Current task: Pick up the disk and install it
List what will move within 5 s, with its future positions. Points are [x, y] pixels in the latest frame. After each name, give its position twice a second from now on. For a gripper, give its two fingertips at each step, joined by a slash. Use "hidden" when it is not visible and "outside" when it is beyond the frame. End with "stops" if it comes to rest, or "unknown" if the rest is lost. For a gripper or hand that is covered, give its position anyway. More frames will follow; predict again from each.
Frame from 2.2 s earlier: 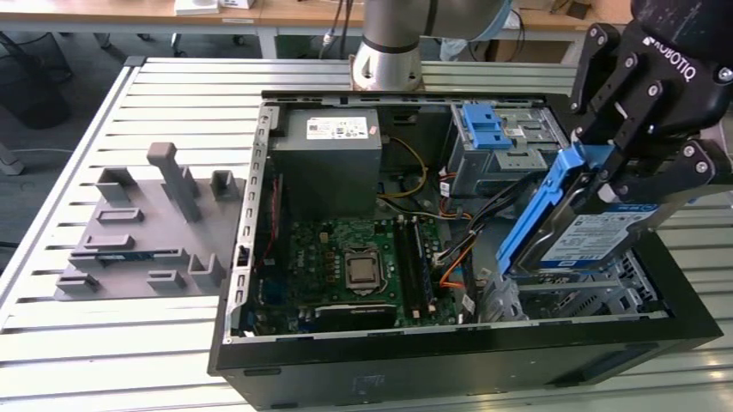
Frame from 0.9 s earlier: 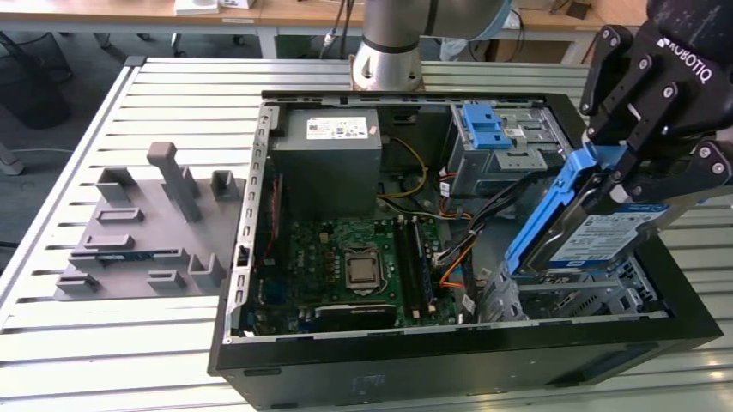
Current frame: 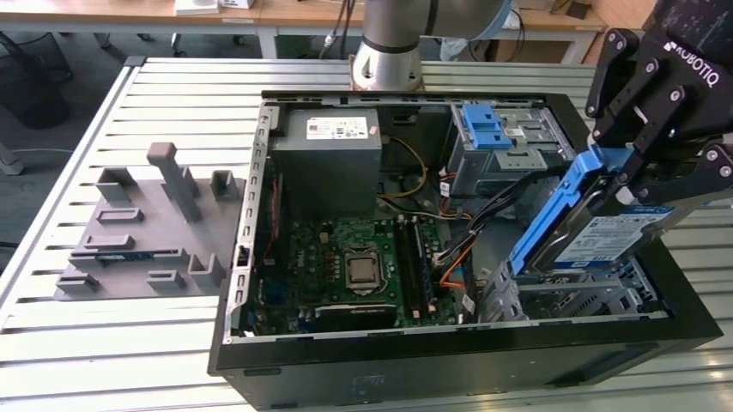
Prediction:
hard disk in blue caddy: [610, 217] [611, 220] [611, 223] [609, 223] [609, 223] [608, 224] [608, 226] [606, 227] [605, 230] [603, 232] [601, 234]
gripper: [586, 180]/[601, 208] [587, 183]/[601, 211] [586, 185]/[601, 213] [585, 186]/[599, 214] [585, 186]/[599, 214] [584, 187]/[598, 214] [583, 187]/[598, 215] [582, 188]/[596, 216] [580, 191]/[594, 219] [577, 194]/[592, 222] [575, 197]/[589, 225]

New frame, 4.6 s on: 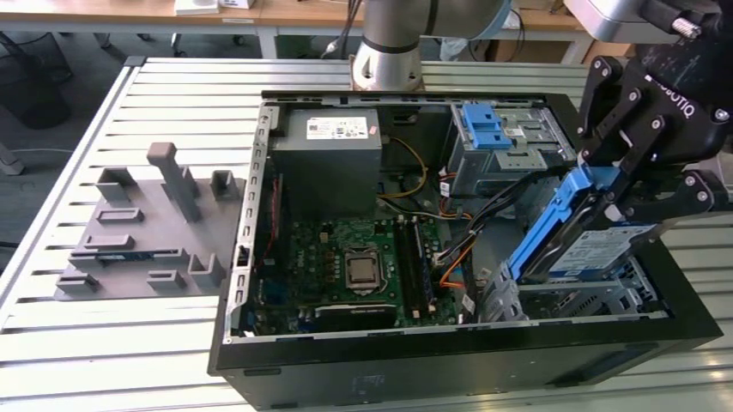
hard disk in blue caddy: [602, 232] [600, 235] [598, 238] [596, 240] [593, 244] [590, 247] [588, 250] [585, 253] [583, 256] [580, 259] [578, 262]
gripper: [577, 195]/[591, 222] [575, 198]/[589, 225] [572, 202]/[586, 229] [570, 205]/[583, 232] [568, 208]/[581, 235] [565, 211]/[578, 238] [563, 215]/[575, 241] [560, 218]/[572, 244] [558, 221]/[570, 247] [556, 224]/[568, 250] [554, 227]/[565, 253]

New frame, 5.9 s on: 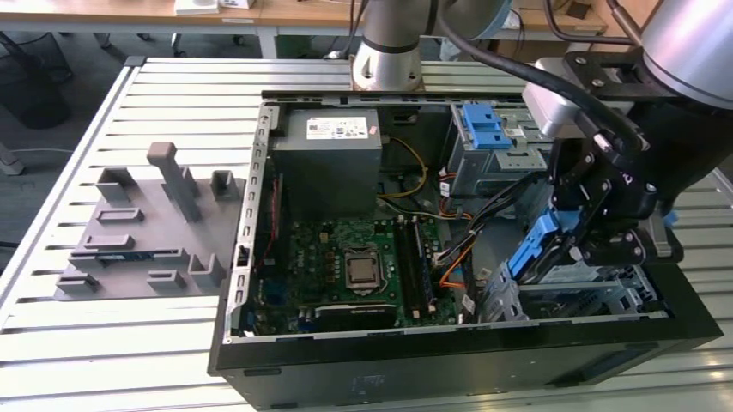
hard disk in blue caddy: [574, 268] [571, 271] [567, 274] [566, 277] [564, 279] [563, 280] [559, 285] [554, 290] [549, 296] [545, 301] [542, 304]
gripper: [550, 232]/[561, 258] [548, 235]/[559, 260] [546, 238]/[557, 263] [544, 240]/[554, 266] [542, 242]/[553, 268] [541, 244]/[551, 269] [541, 244]/[551, 269] [541, 244]/[551, 269] [541, 244]/[551, 270] [539, 247]/[549, 272] [541, 262]/[541, 263]

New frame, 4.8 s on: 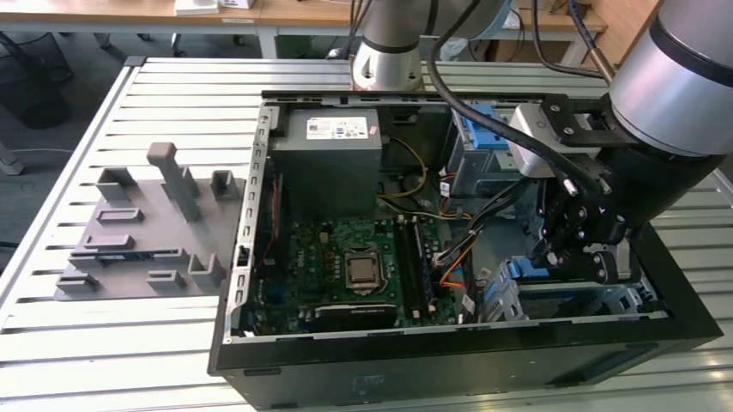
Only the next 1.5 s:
gripper: [539, 246]/[549, 272] [541, 262]/[541, 263] stops

